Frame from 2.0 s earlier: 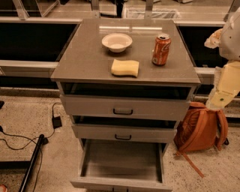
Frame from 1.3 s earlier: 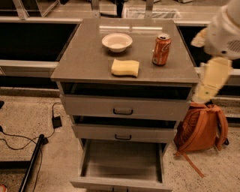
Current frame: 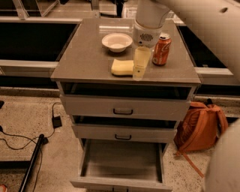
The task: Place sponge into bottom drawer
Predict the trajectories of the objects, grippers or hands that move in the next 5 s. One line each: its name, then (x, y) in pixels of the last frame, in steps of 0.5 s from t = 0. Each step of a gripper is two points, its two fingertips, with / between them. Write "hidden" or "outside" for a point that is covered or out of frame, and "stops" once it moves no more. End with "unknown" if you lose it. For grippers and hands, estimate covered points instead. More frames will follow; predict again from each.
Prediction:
yellow and green sponge: (125, 69) (125, 69) (125, 69) (125, 69) (123, 69) (121, 70) (120, 69) (123, 68) (124, 80) (125, 96) (126, 108)
robot gripper: (137, 79)/(136, 43) (133, 81)/(133, 45) (129, 82)/(129, 47) (126, 85)/(127, 51) (124, 83)/(126, 58) (124, 79)/(125, 65) (123, 78)/(124, 66) (126, 78)/(128, 65) (128, 90)/(130, 77) (129, 106)/(130, 94) (129, 117)/(131, 106)

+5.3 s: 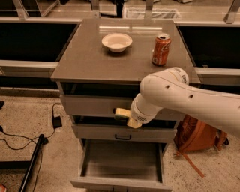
yellow and green sponge: (126, 115) (127, 117) (130, 127) (134, 138) (136, 142) (139, 149) (140, 155) (139, 159) (135, 160) (133, 161) (132, 167)
robot gripper: (130, 125)/(131, 114) (130, 127)/(132, 116) (133, 136)/(135, 126) (137, 146)/(139, 136) (139, 150)/(141, 140) (141, 157)/(143, 147) (142, 163)/(144, 153) (140, 166)/(143, 157) (135, 168)/(139, 159) (132, 169)/(136, 161) (131, 173)/(137, 158)

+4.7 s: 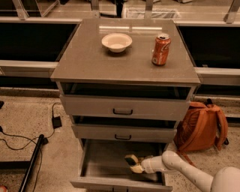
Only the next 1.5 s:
yellow and green sponge: (133, 161) (132, 169) (131, 172) (131, 172)
robot gripper: (132, 169)/(136, 160) (130, 175)/(138, 157) (131, 179)/(139, 155) (135, 182)/(139, 153)

